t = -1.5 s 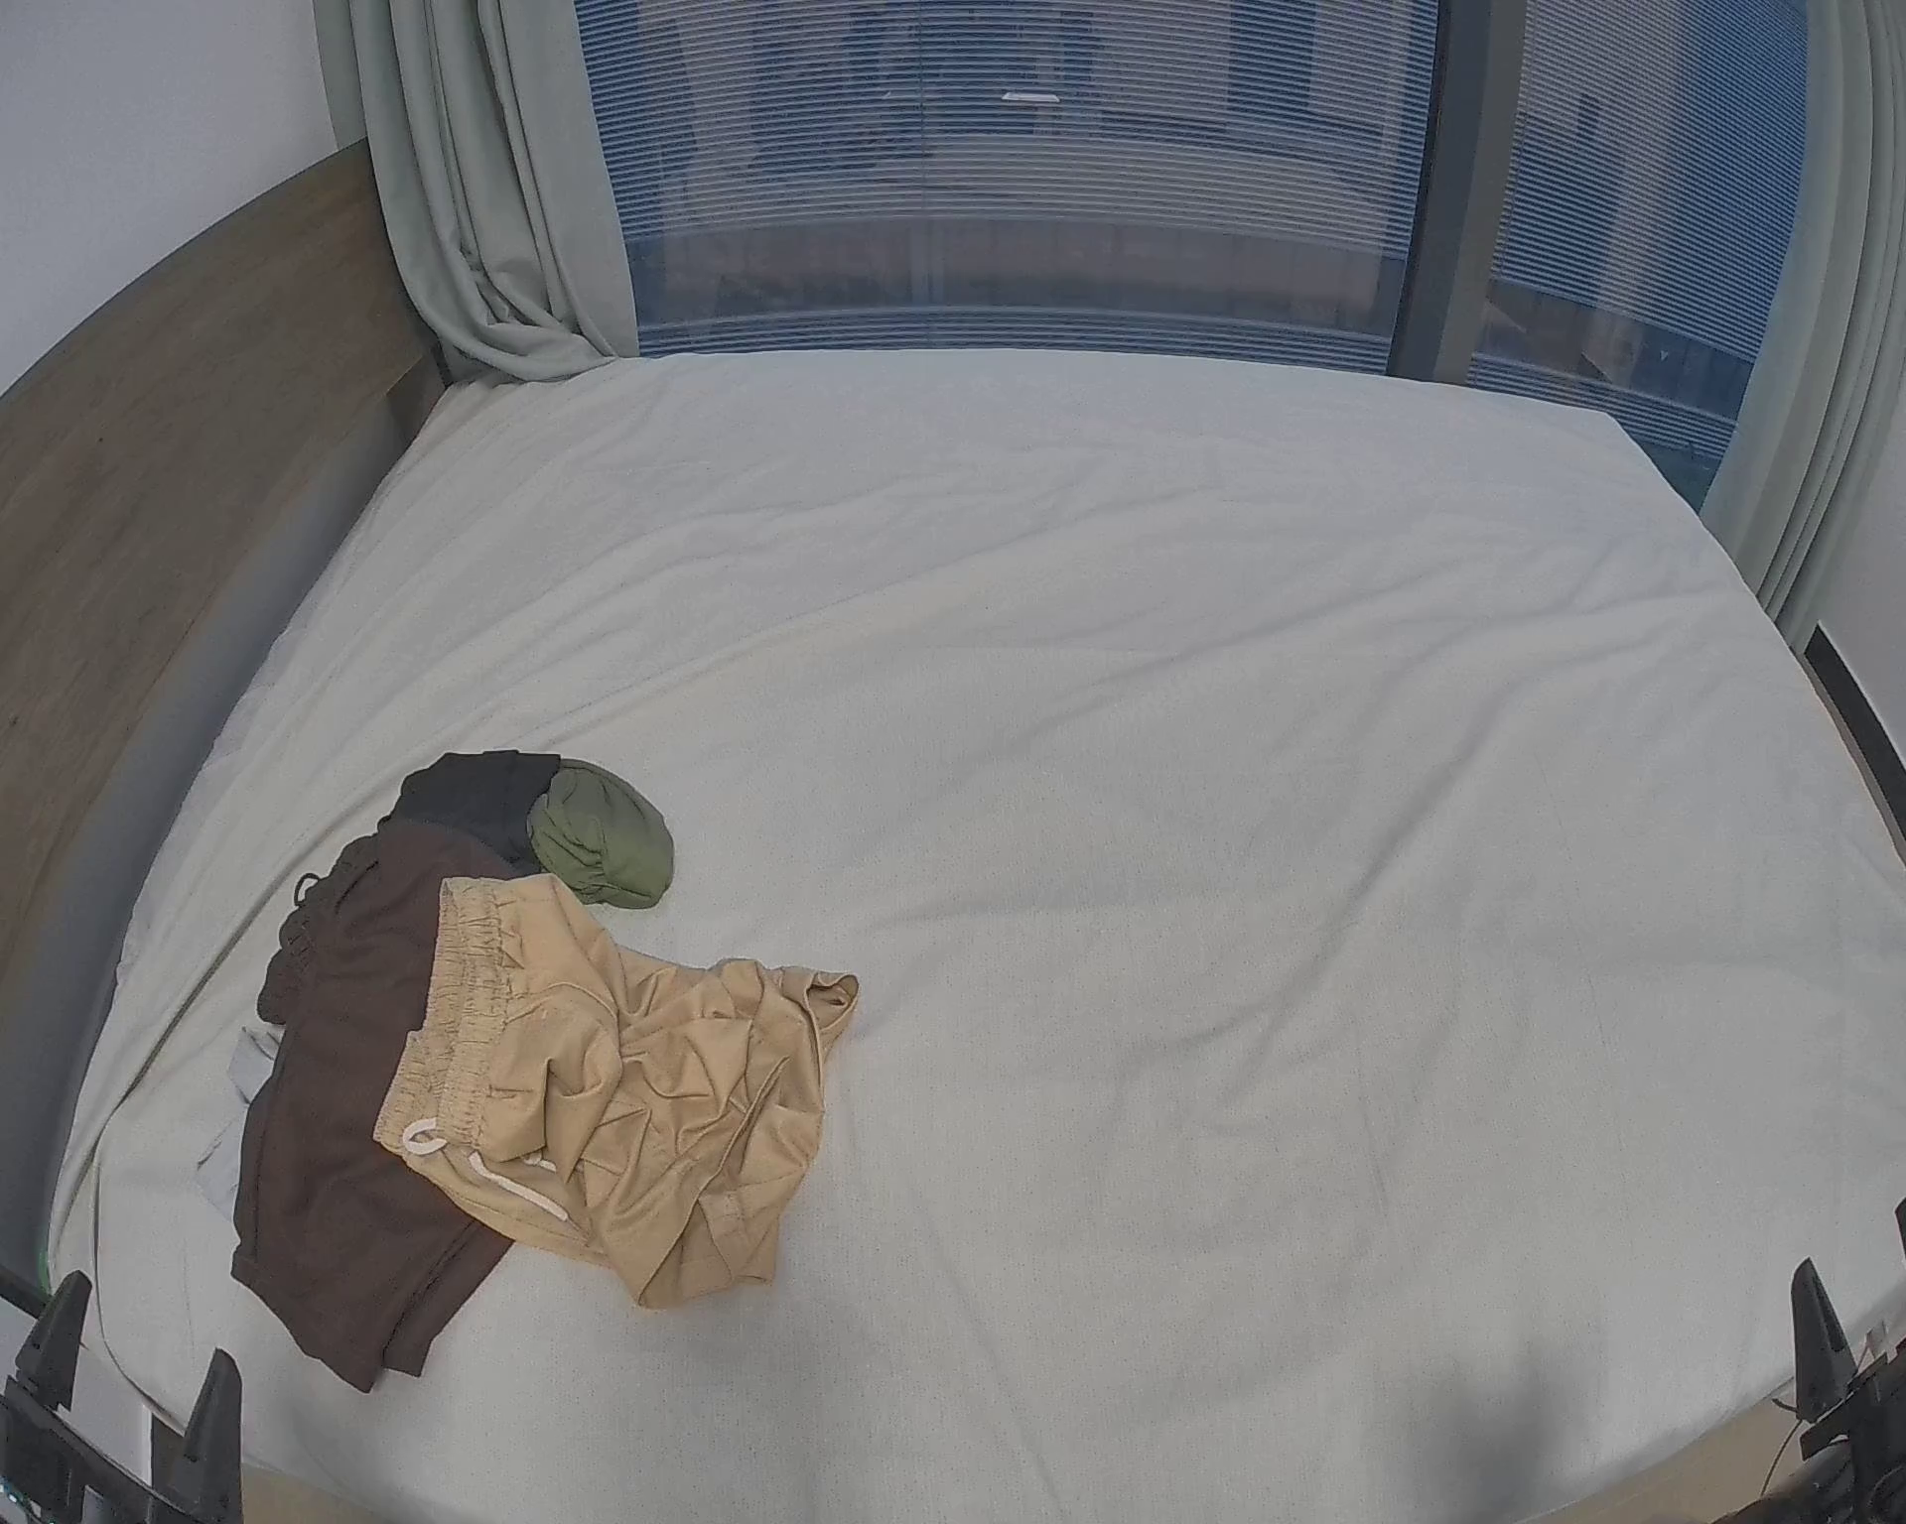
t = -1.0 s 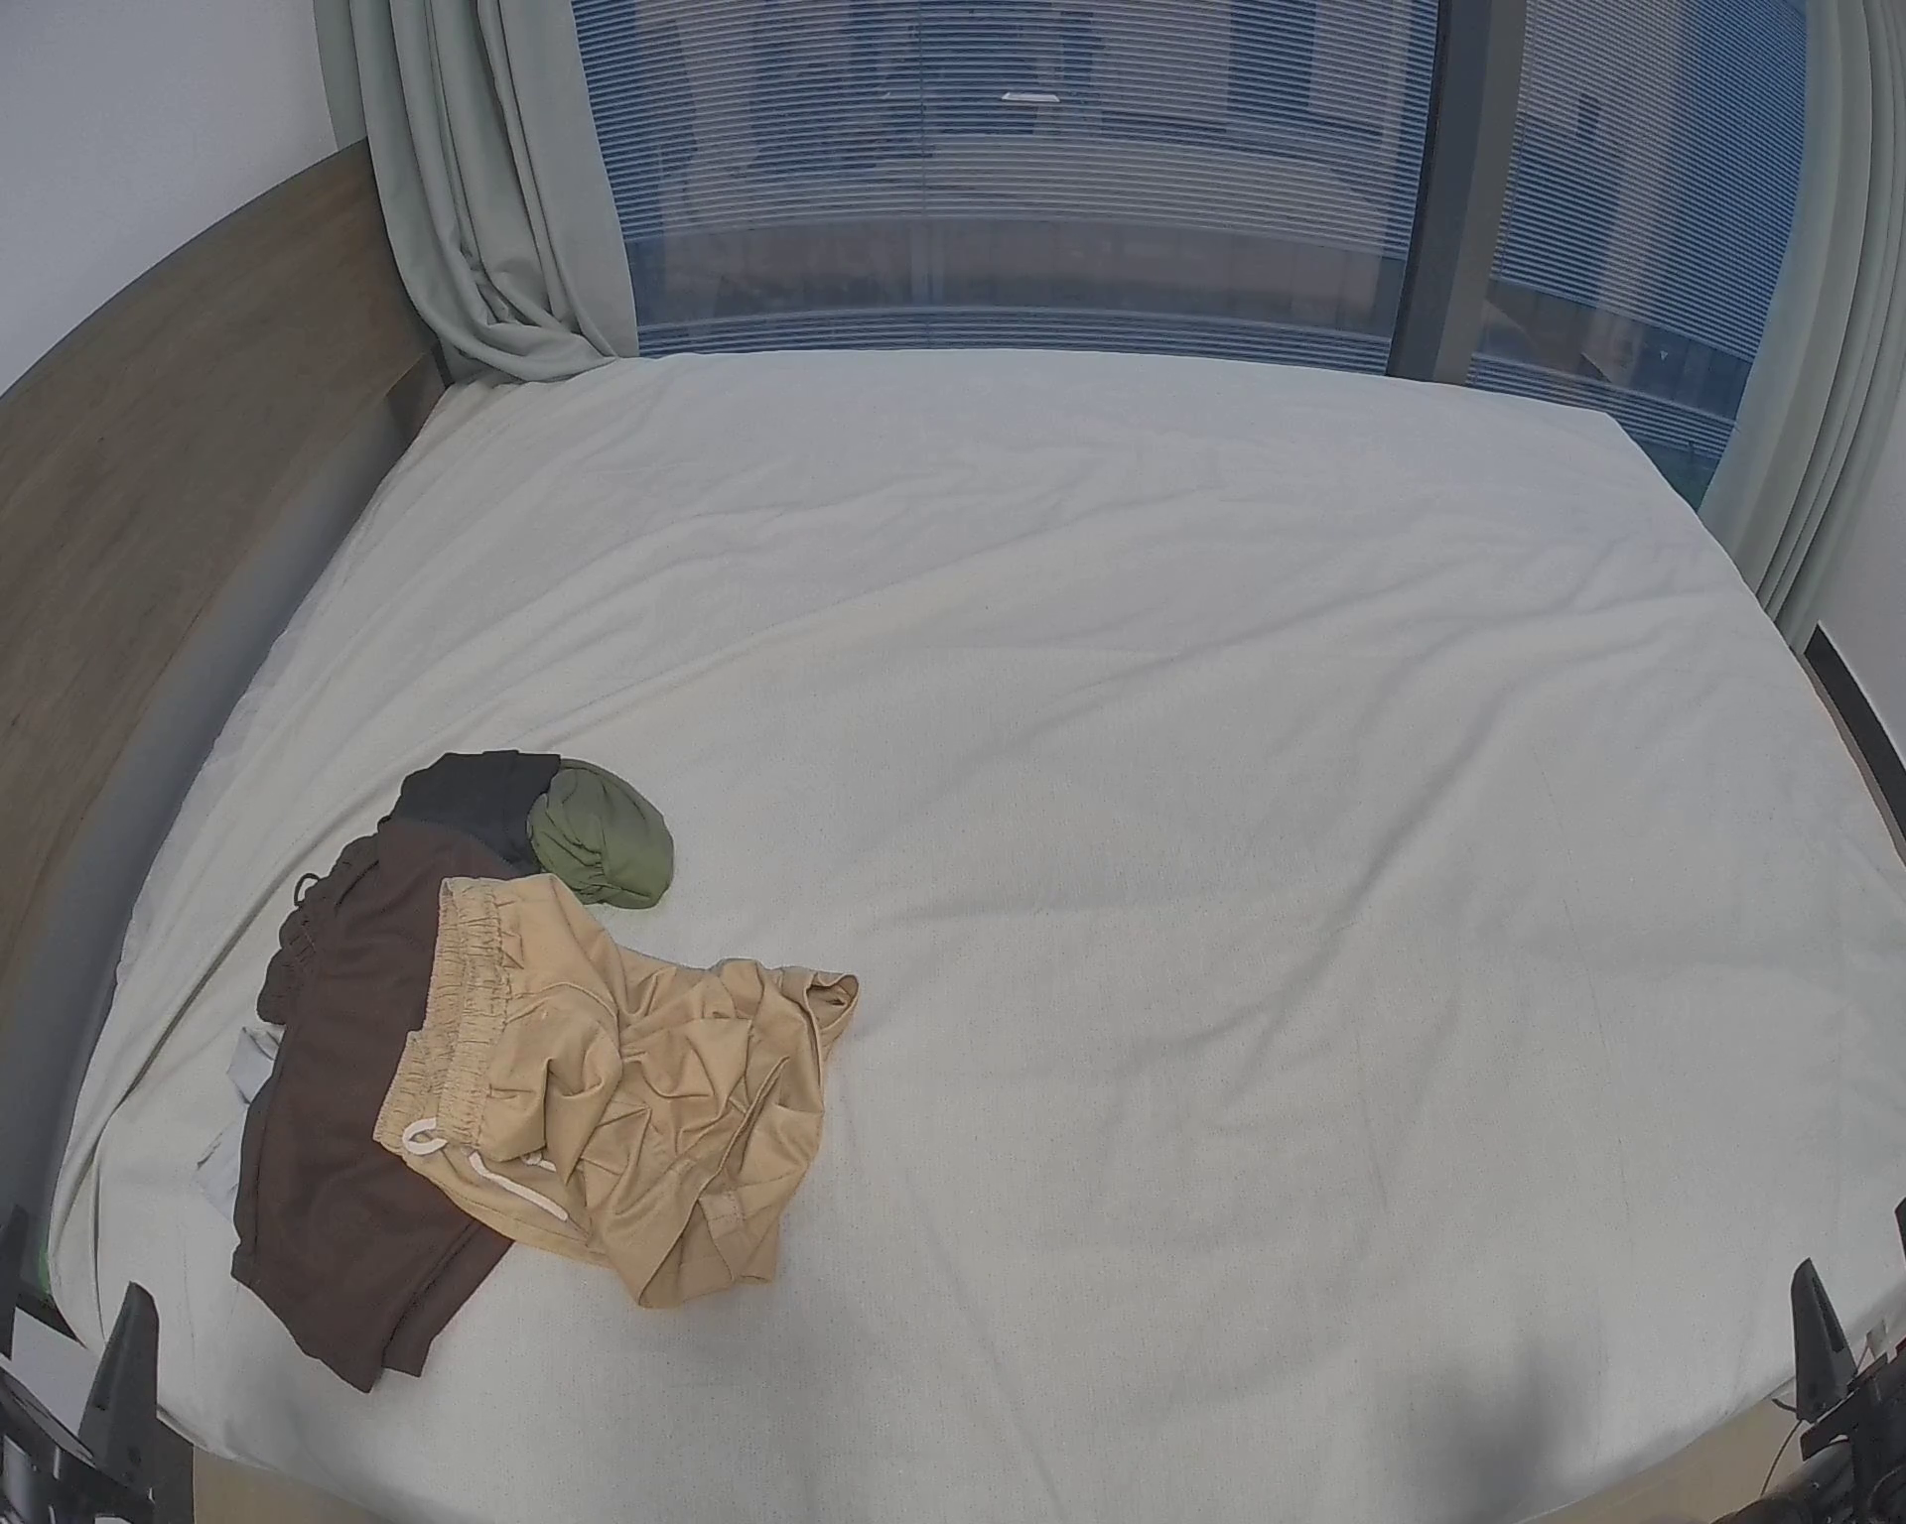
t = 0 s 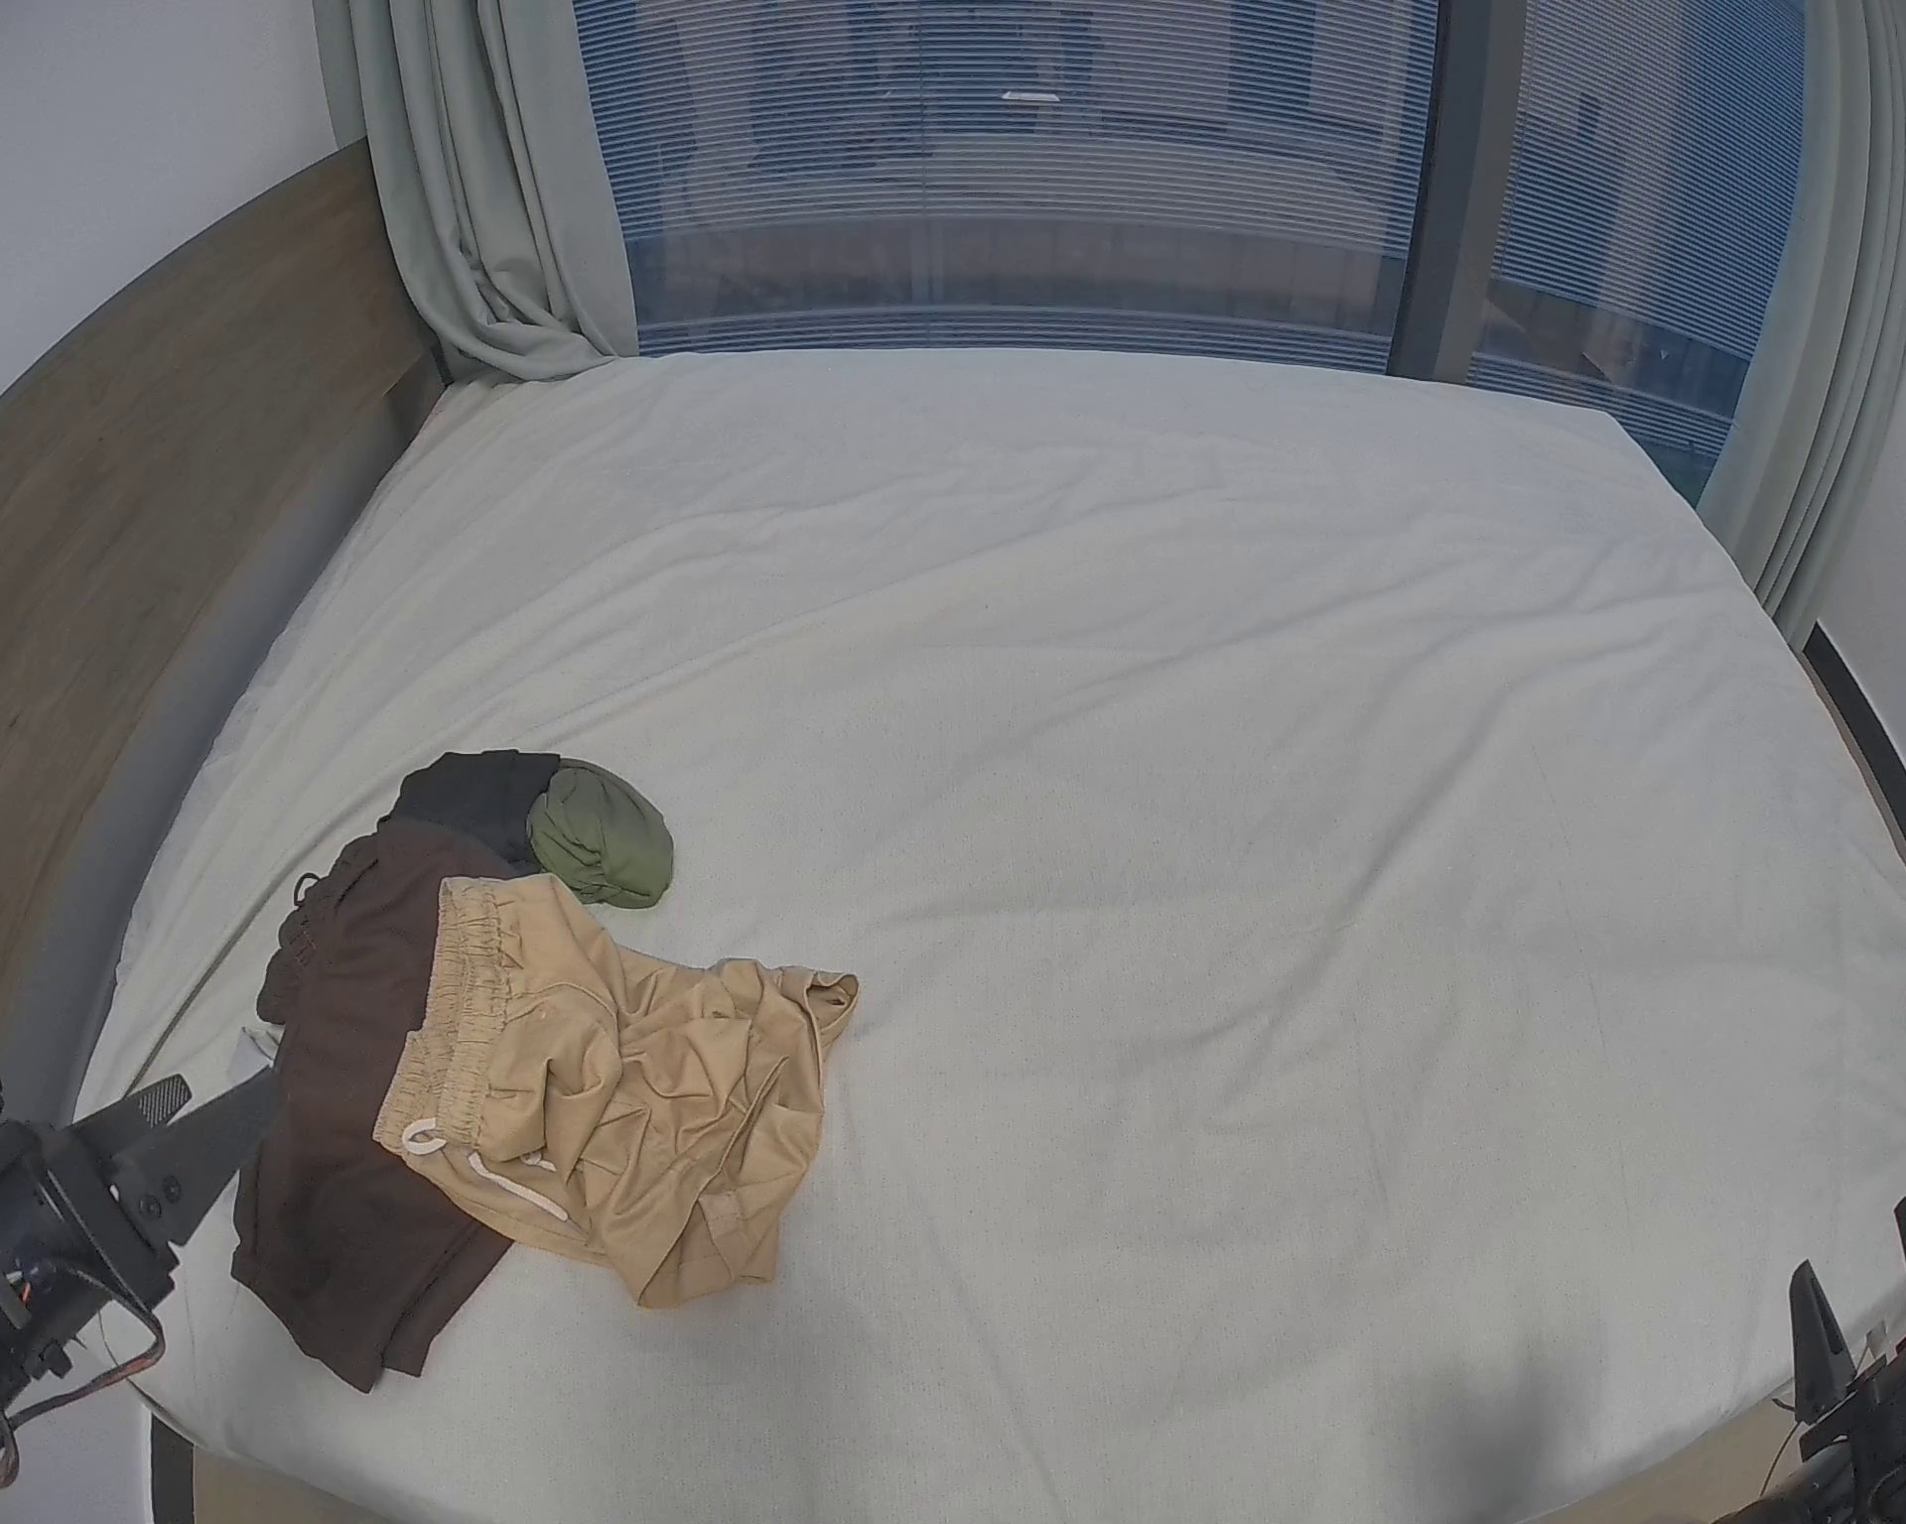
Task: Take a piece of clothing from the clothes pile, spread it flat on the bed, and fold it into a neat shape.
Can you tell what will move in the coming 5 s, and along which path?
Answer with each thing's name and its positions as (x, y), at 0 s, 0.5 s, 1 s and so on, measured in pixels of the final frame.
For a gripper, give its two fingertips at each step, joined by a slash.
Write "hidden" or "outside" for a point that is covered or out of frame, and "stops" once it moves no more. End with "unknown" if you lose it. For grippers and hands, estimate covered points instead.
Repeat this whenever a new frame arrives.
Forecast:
tan drawstring shorts: (619, 1089) (619, 1089) (619, 1089) (619, 1089) (619, 1089) (618, 1089) (617, 1089) (619, 1085) (619, 1079) (630, 1063) (644, 1045)
robot's left gripper: (183, 1074)/(272, 1073) (238, 998)/(327, 964) (302, 990)/(386, 941) (358, 973)/(441, 926) (418, 994)/(494, 954) (469, 1033)/(543, 995) (516, 1054)/(547, 1038) (505, 996)/(510, 992) (499, 976)/(504, 972) (487, 909)/(490, 904) (498, 809)/(501, 805)

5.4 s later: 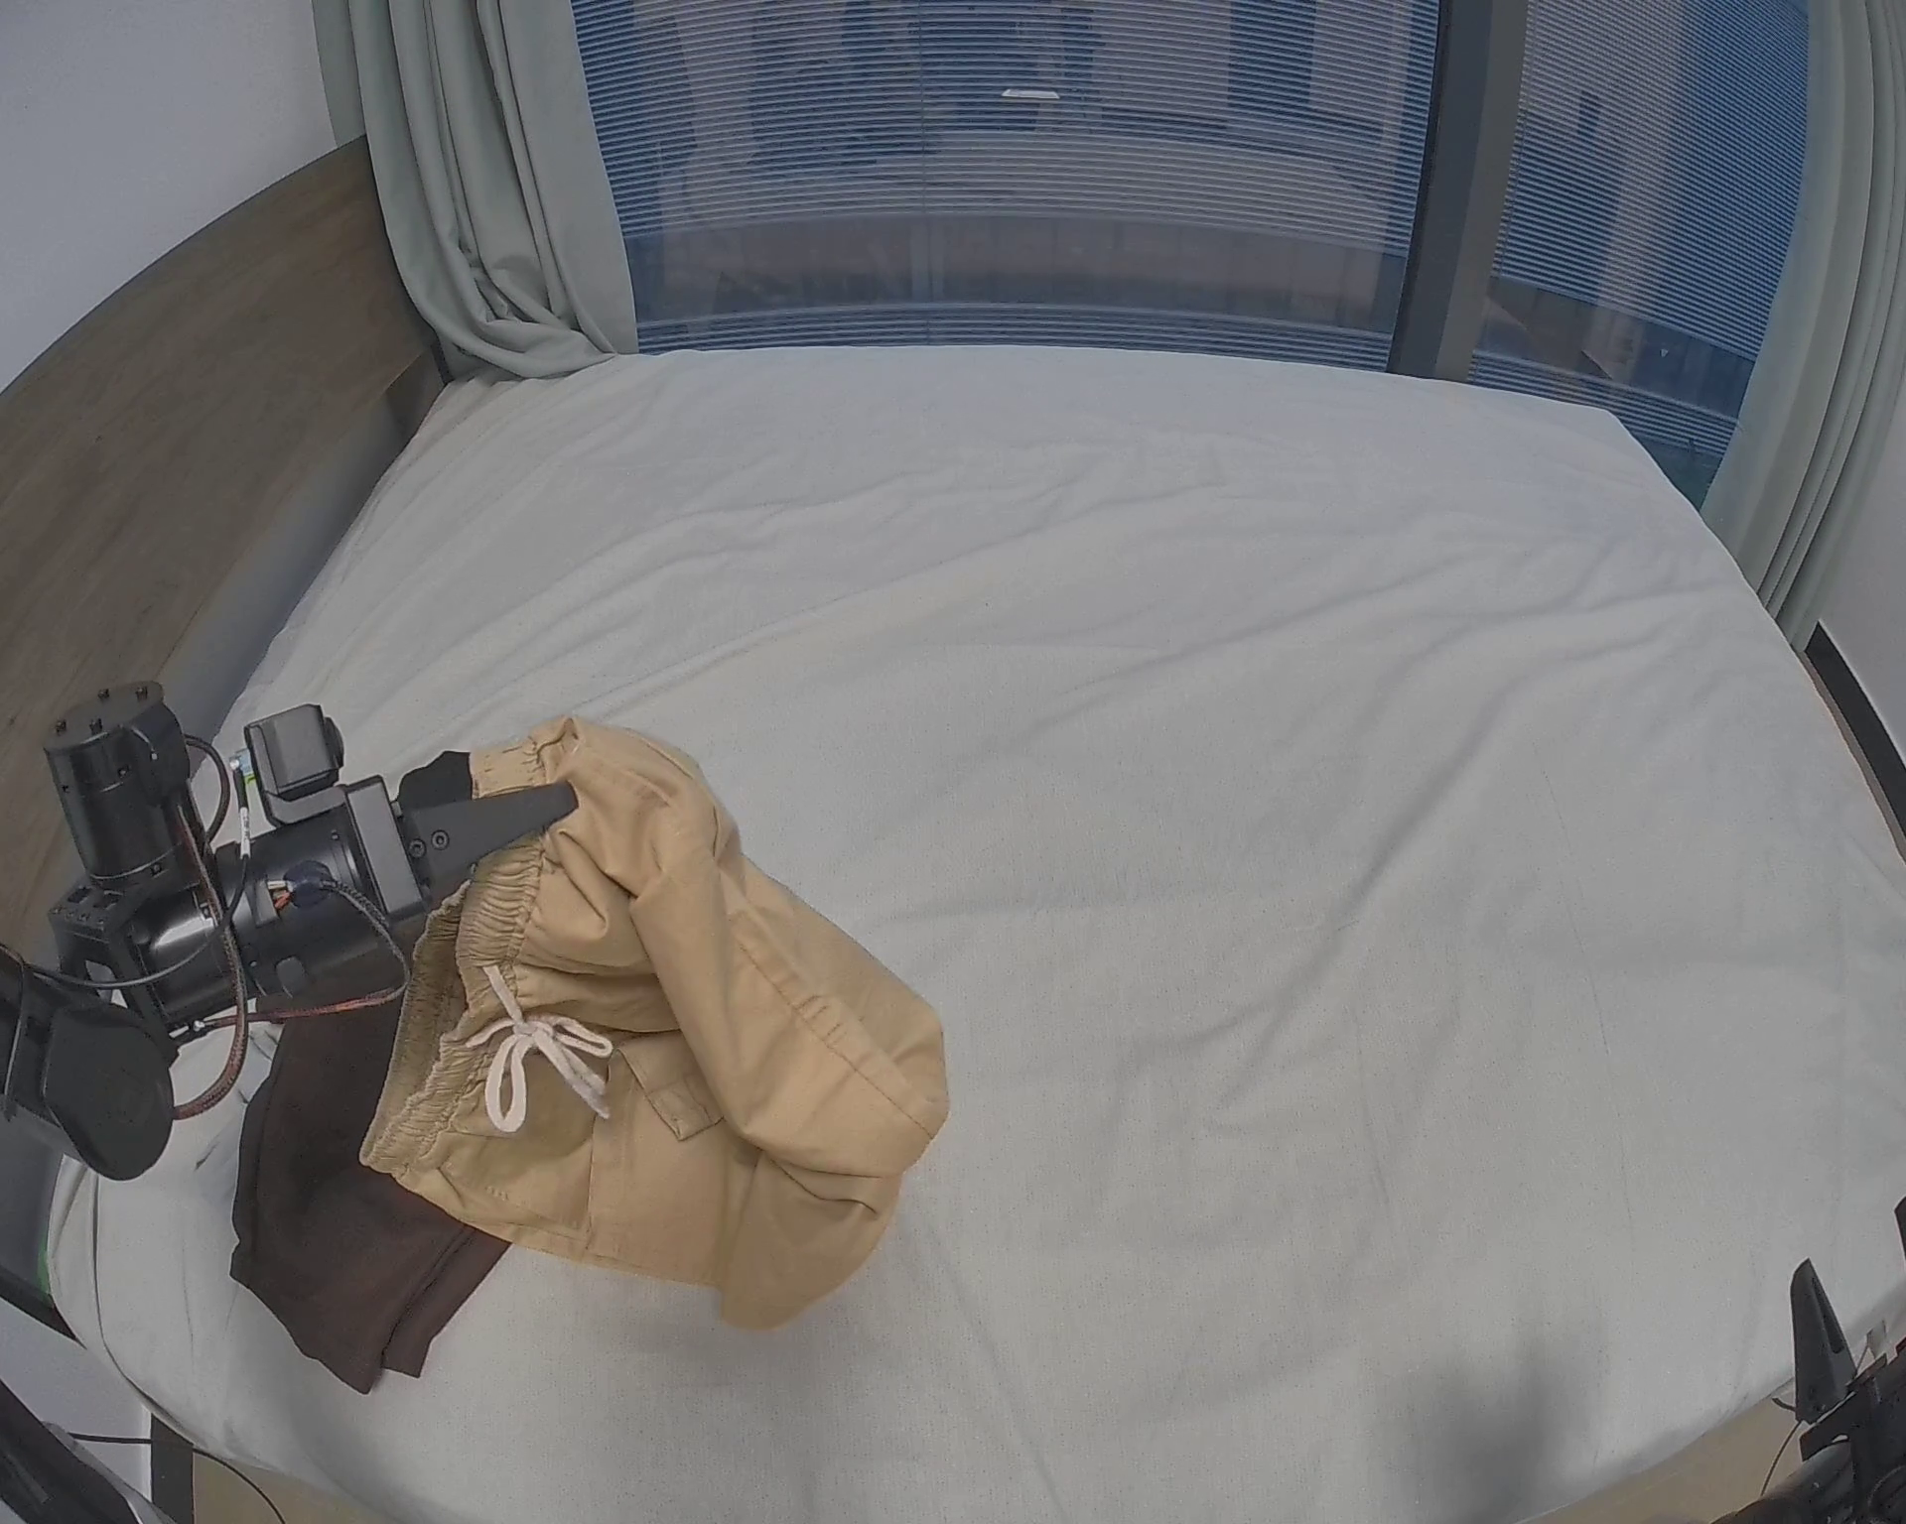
tan drawstring shorts: (655, 1030) (719, 987) (768, 958) (871, 929) (1018, 895) (1165, 862) (1163, 887) (1061, 951) (959, 1015) (942, 1027) (936, 1026)
robot's left gripper: (565, 789)/(568, 786) (601, 660)/(602, 652) (662, 628)/(663, 620) (754, 532)/(754, 520) (974, 449)/(975, 435) (1232, 445)/(1238, 429) (1142, 518)/(1147, 502) (949, 732)/(955, 724) (797, 816)/(803, 813) (750, 847)/(756, 845) (747, 843)/(752, 840)
robot's right gripper: (1811, 1257)/(1904, 1198) (1811, 1257)/(1904, 1198) (1811, 1257)/(1904, 1198) (1811, 1257)/(1904, 1198) (1811, 1257)/(1904, 1198) (1811, 1257)/(1904, 1198) (1811, 1257)/(1904, 1198) (1810, 1257)/(1904, 1198) (1806, 1262)/(1902, 1199) (1807, 1261)/(1902, 1199) (1895, 1184)/outside

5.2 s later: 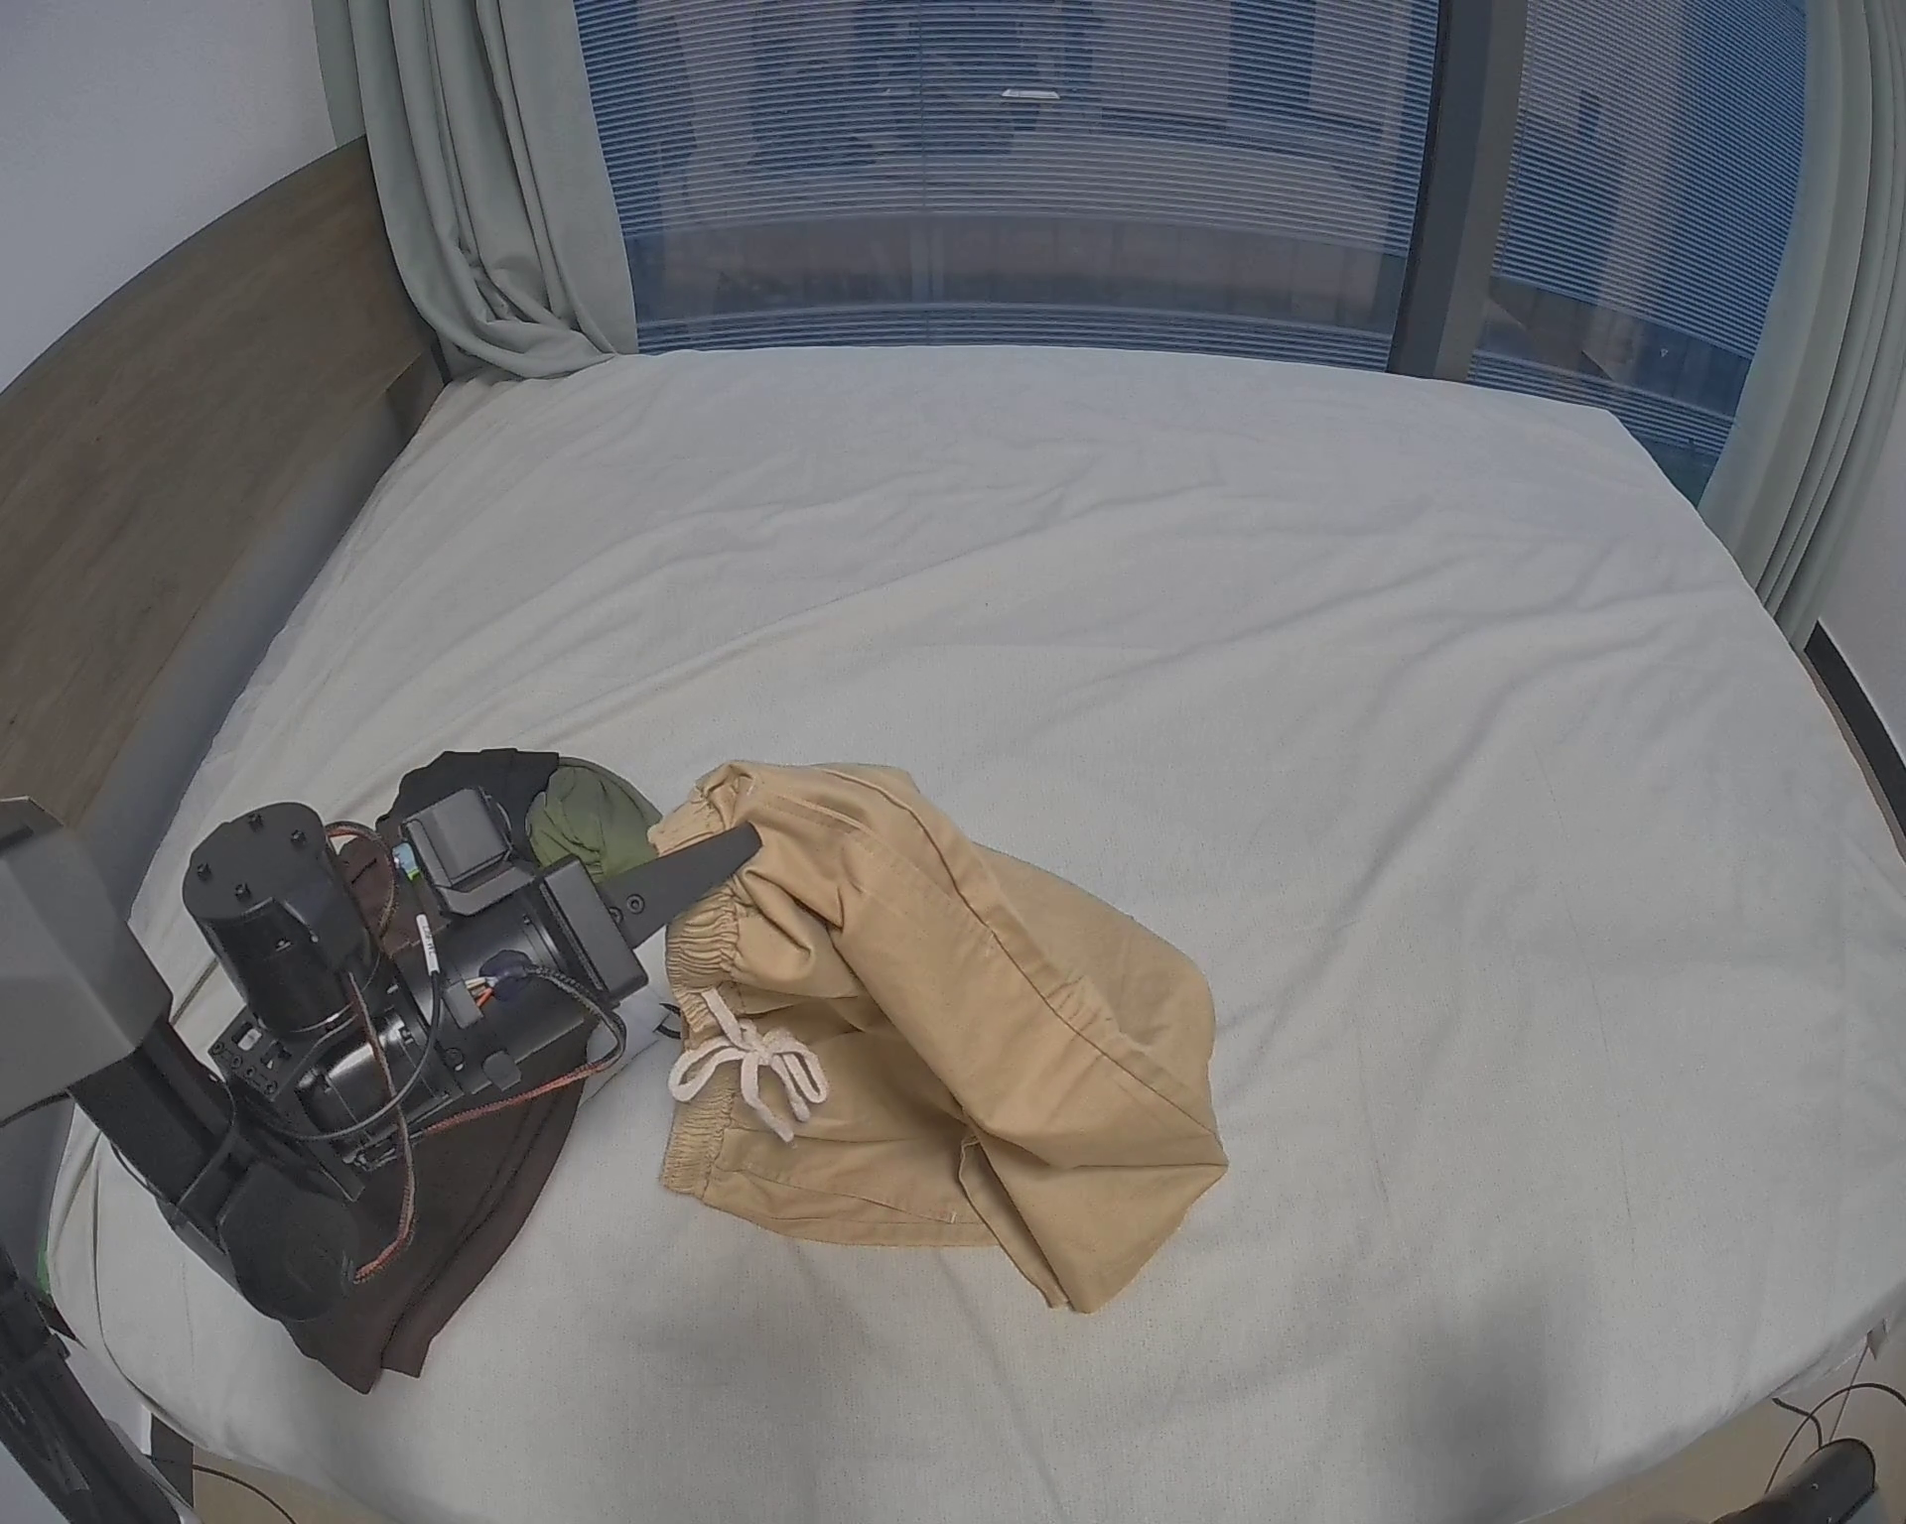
tan drawstring shorts: (935, 1024) (923, 1015) (904, 1005) (896, 1003) (896, 1003) (896, 1003) (890, 1007) (887, 1012) (890, 1015) (905, 1026) (916, 1037)
robot's left gripper: (741, 836)/(746, 833) (704, 811)/(709, 808) (657, 788)/(662, 785) (648, 789)/(653, 786) (649, 789)/(654, 785) (647, 783)/(651, 779) (650, 795)/(656, 791) (649, 811)/(654, 808) (650, 817)/(656, 814) (660, 832)/(665, 828) (674, 895)/(679, 892)
robot's right gripper: outside (1785, 945)/(1827, 953) (1499, 940)/(1574, 974) (1326, 1003)/(1411, 1049) (1230, 1048)/(1314, 1094) (1162, 1078)/(1245, 1124) (1083, 1074)/(1164, 1131) (1084, 1055)/(1150, 1117) (1101, 1065)/(1130, 1093) (1158, 1078)/(1160, 1080) (1251, 1087)/(1253, 1089)

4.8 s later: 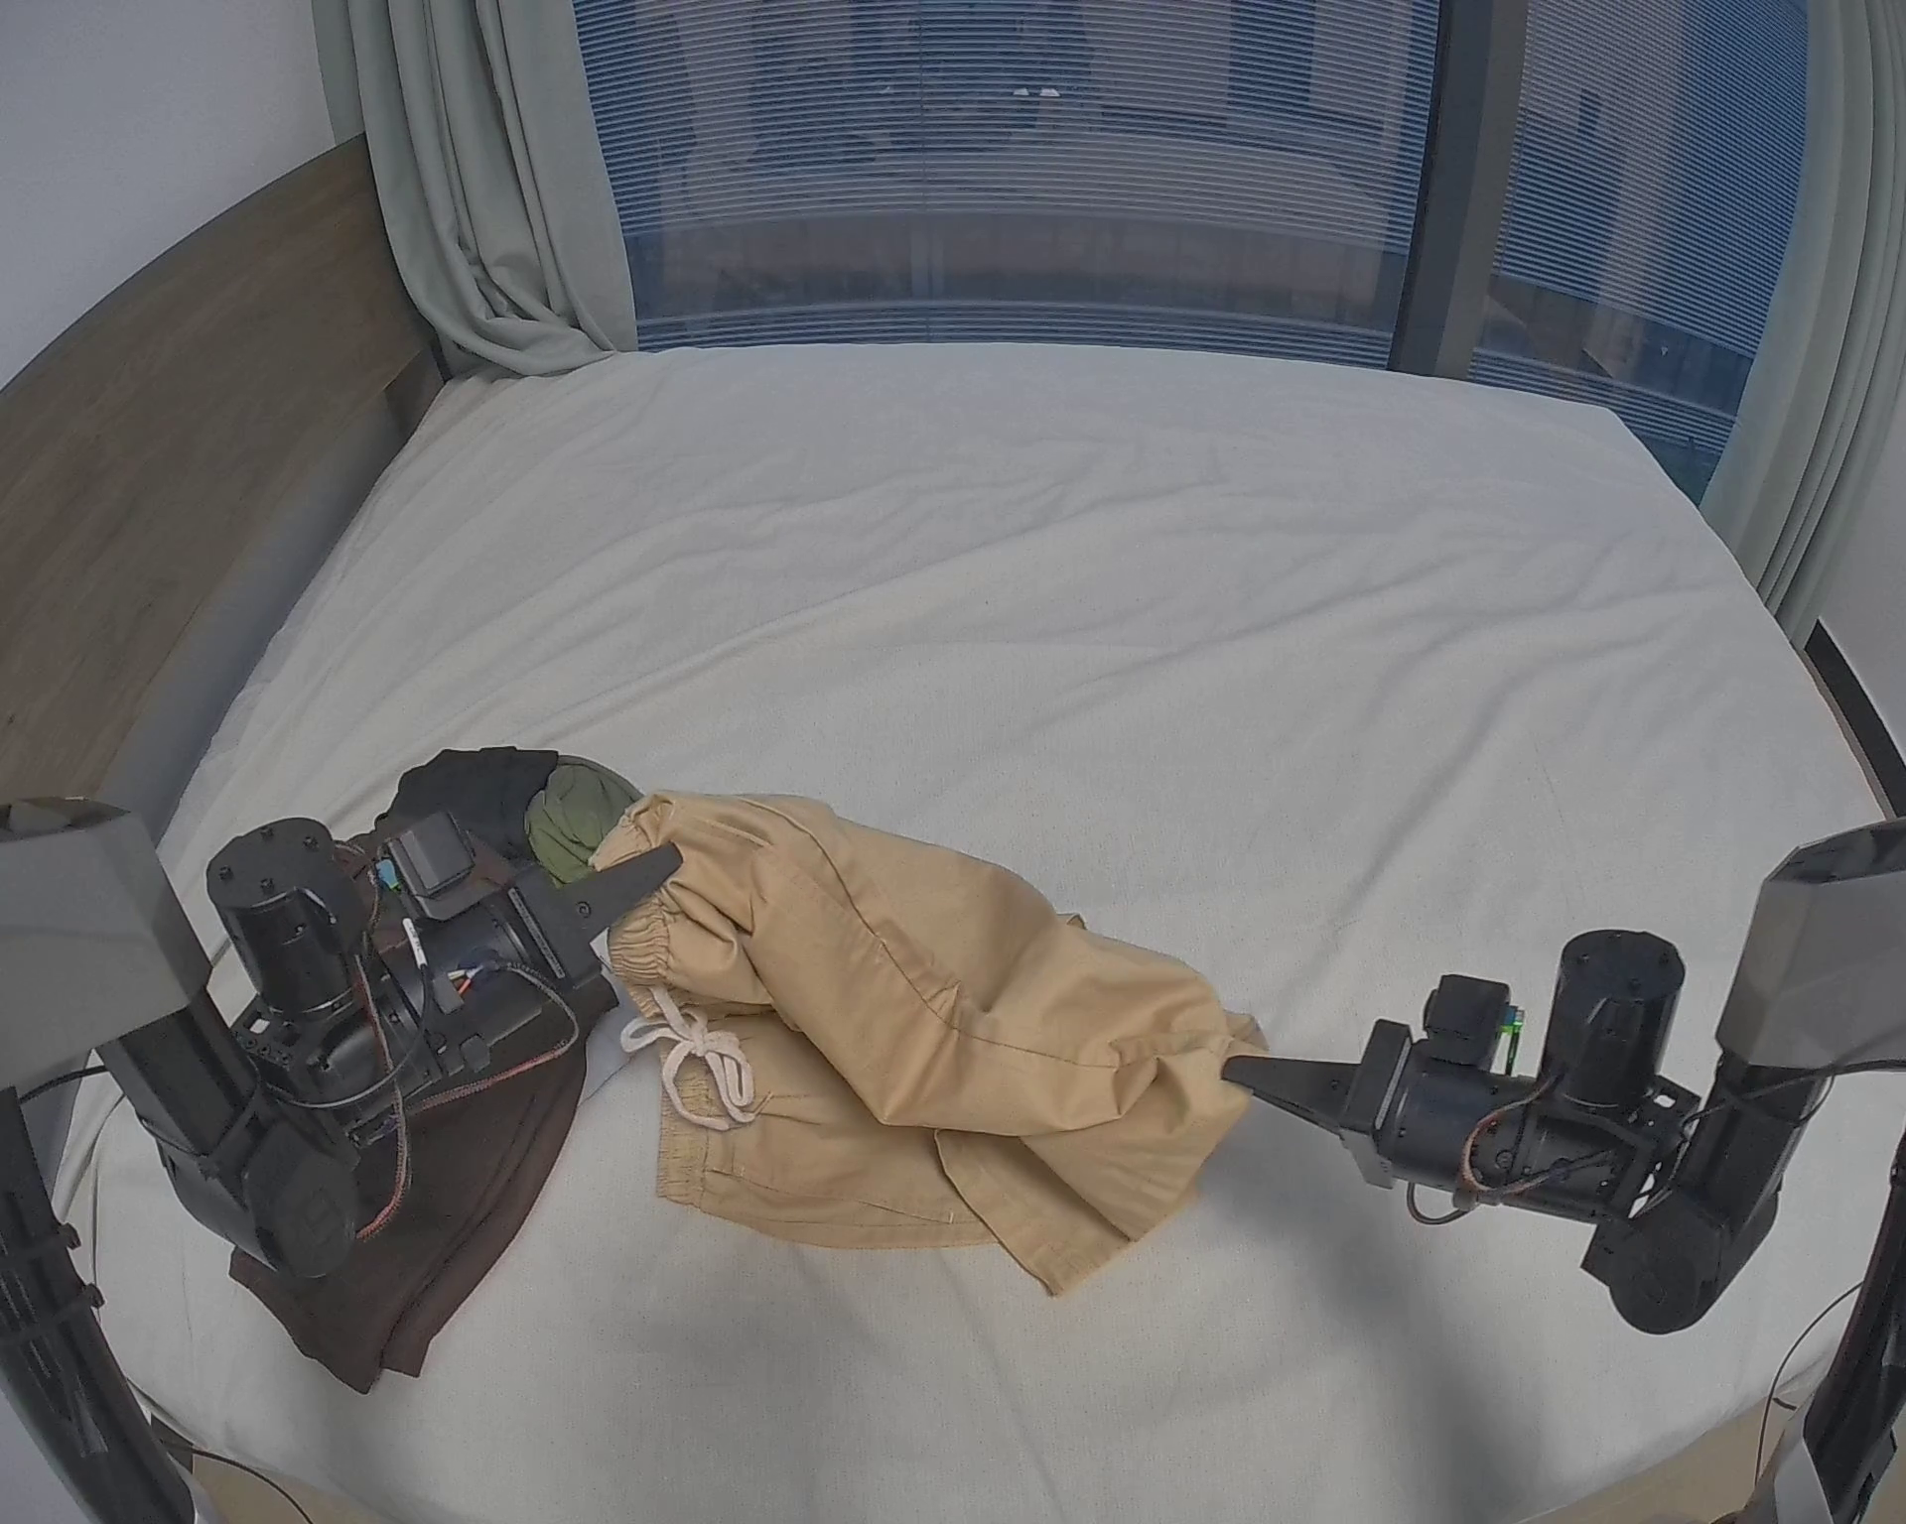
tan drawstring shorts: (914, 1033) (918, 1043) (920, 1050) (916, 1046) (915, 1030) (918, 1002) (928, 987) (935, 981) (940, 967) (946, 957) (952, 951)
robot's left gripper: (666, 859)/(672, 856) (681, 921)/(687, 918) (681, 913)/(687, 910) (681, 900)/(686, 897) (673, 838)/(678, 834) (631, 728)/(636, 724) (658, 769)/(664, 766) (638, 779)/(643, 776) (603, 768)/(609, 765) (594, 780)/(598, 777) (587, 783)/(592, 780)
robot's right gripper: (1237, 1059)/(1238, 1061) (1224, 1094)/(1226, 1096) (1153, 1065)/(1205, 1106) (1106, 1054)/(1165, 1093) (1154, 1059)/(1157, 1061) (1260, 1017)/(1262, 1018) (1290, 958)/(1293, 959) (1334, 896)/(1336, 897) (1383, 846)/(1384, 848) (1406, 817)/(1407, 818) (1436, 783)/(1437, 785)

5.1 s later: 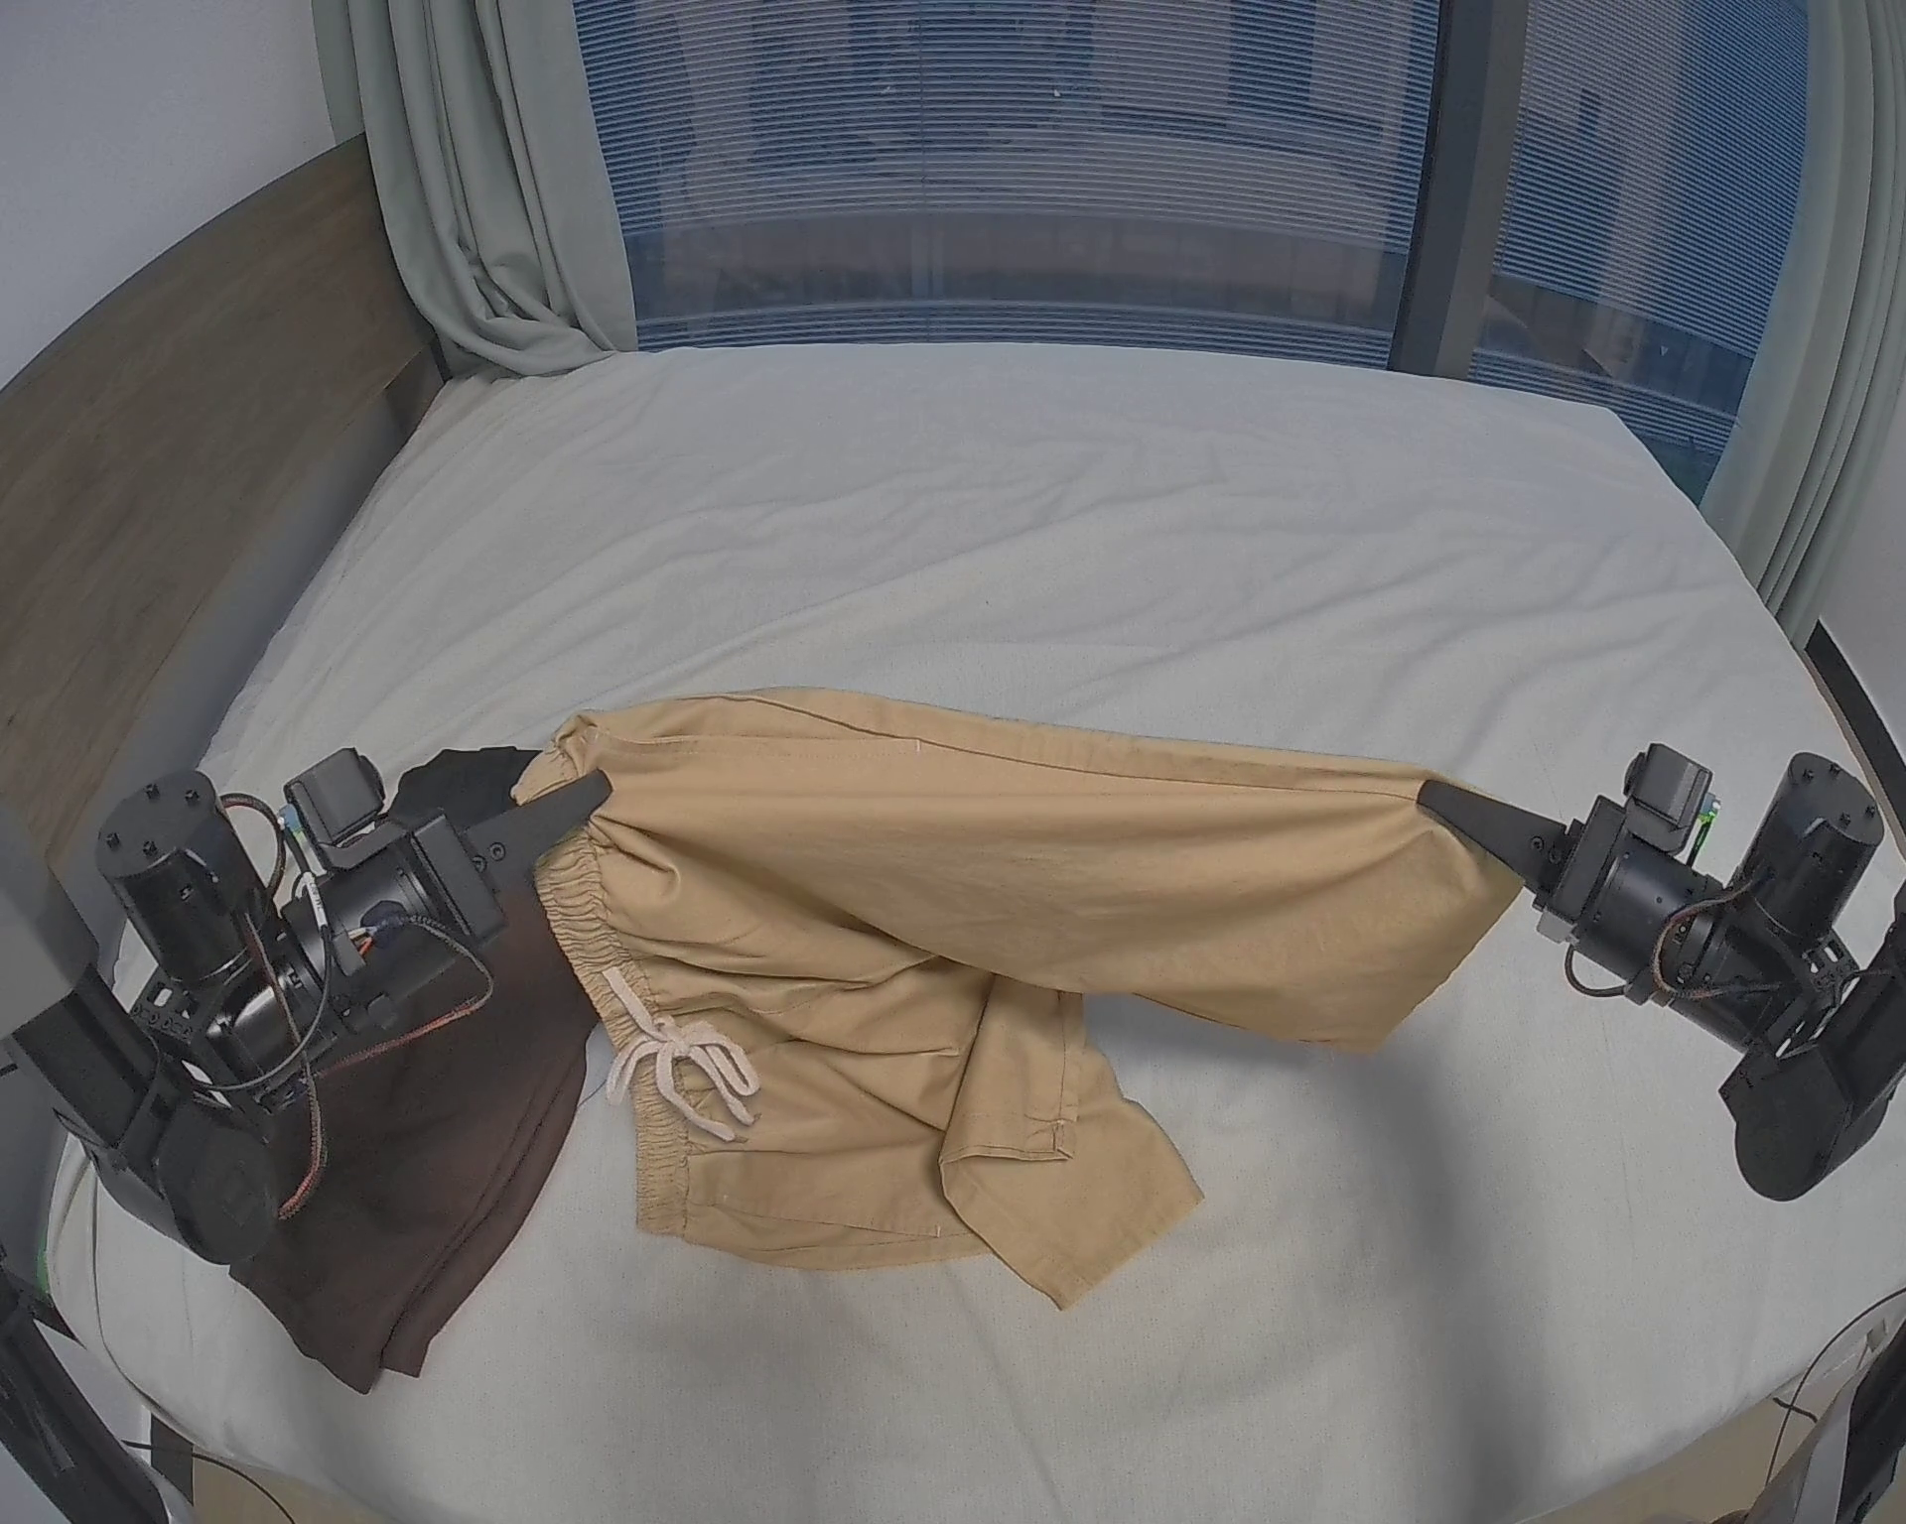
tan drawstring shorts: (953, 949) (947, 944) (947, 948) (950, 949) (956, 952) (959, 949) (956, 949) (941, 981) (934, 995) stops
robot's left gripper: (587, 781)/(592, 778) (586, 759)/(591, 756) (617, 762)/(623, 758) (648, 760)/(653, 756) (669, 741)/(674, 738) (684, 727)/(689, 723) (687, 731)/(703, 720) (673, 788)/(738, 739) (639, 861)/(709, 807) (593, 934)/(673, 900) (582, 957)/(665, 928)
robot's right gripper: (1434, 782)/(1435, 784) (1404, 775)/(1404, 777) (1356, 759)/(1358, 762) (1325, 745)/(1327, 748) (1313, 734)/(1315, 736) (1294, 725)/(1296, 727) (1273, 701)/(1282, 710) (1259, 694)/(1304, 742) (1165, 844)/(1226, 881) (1082, 963)/(1155, 990) (1013, 1087)/(1098, 1104)

